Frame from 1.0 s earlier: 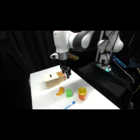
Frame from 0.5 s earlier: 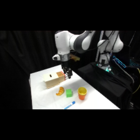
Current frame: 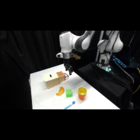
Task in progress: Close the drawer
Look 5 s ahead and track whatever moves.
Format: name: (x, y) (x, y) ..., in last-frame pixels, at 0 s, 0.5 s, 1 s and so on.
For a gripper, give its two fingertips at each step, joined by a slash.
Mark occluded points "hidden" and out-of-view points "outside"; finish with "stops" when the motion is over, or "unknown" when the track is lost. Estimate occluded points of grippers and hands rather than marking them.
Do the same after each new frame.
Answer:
wooden drawer with red front and black handle: (60, 77) (60, 77) (60, 77) (60, 77) (60, 77) (60, 77) (60, 77) (59, 78) (57, 78) (56, 79) (55, 79)
gripper: (67, 70)/(70, 75) (66, 68)/(69, 72) (66, 67)/(69, 71) (66, 70)/(68, 74) (65, 73)/(68, 76) (65, 74)/(67, 78) (66, 76)/(68, 80) (65, 75)/(67, 79) (64, 75)/(66, 79) (59, 76)/(62, 80) (57, 77)/(60, 81)

